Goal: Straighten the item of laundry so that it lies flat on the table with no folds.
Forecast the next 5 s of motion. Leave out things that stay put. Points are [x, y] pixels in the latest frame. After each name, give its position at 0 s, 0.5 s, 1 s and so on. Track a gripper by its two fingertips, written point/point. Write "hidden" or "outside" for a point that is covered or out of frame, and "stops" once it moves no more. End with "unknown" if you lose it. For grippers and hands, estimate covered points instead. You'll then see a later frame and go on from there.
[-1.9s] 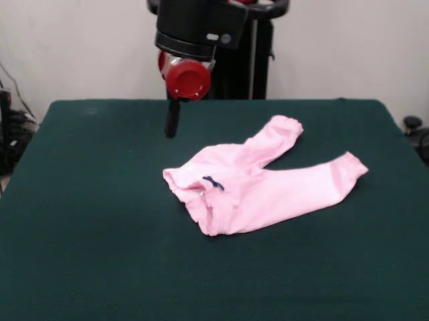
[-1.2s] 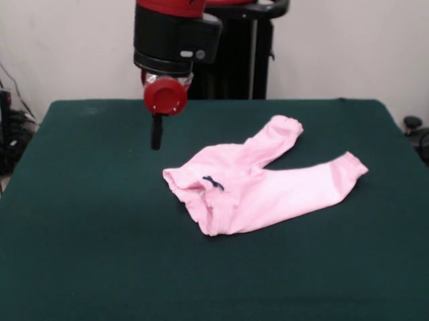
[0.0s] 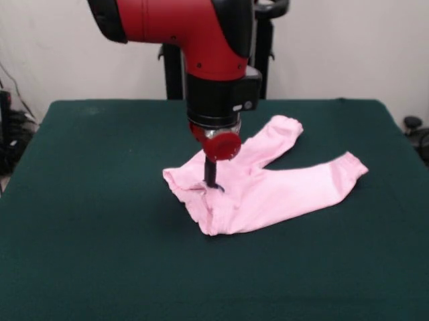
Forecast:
gripper: [208, 182]/[208, 182] [213, 195]/[213, 195] [212, 197]/[212, 197] [209, 199]/[209, 199] [179, 197]/[179, 197] [151, 188]/[151, 188] [137, 174]/[137, 174] [166, 171]/[166, 171] [224, 178]/[224, 178] [269, 174]/[269, 174] [275, 190]/[275, 190]

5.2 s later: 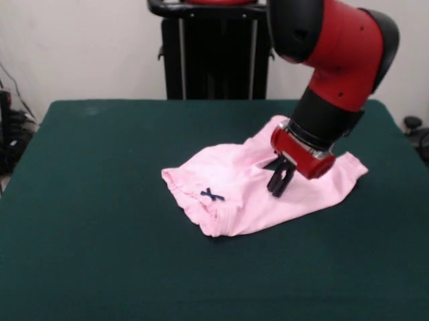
pink baby pants: [258, 182] [258, 182] [258, 182] [258, 182] [258, 182] [256, 183] [252, 185] [240, 189] [230, 191] [227, 191] [227, 191]
gripper: [271, 195]/[271, 195] [267, 180]/[267, 180] [266, 146]/[266, 146] [255, 145]/[255, 145] [233, 171]/[233, 171] [211, 196]/[211, 196] [207, 200]/[207, 200] [191, 204]/[191, 204] [173, 202]/[173, 202] [140, 187]/[140, 187] [132, 182]/[132, 182]

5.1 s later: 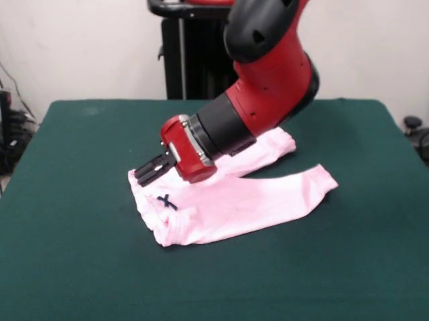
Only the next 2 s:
gripper: [136, 180]/[136, 180] [145, 179]/[145, 179] [155, 211]/[155, 211] [217, 225]/[217, 225] [275, 234]/[275, 234]

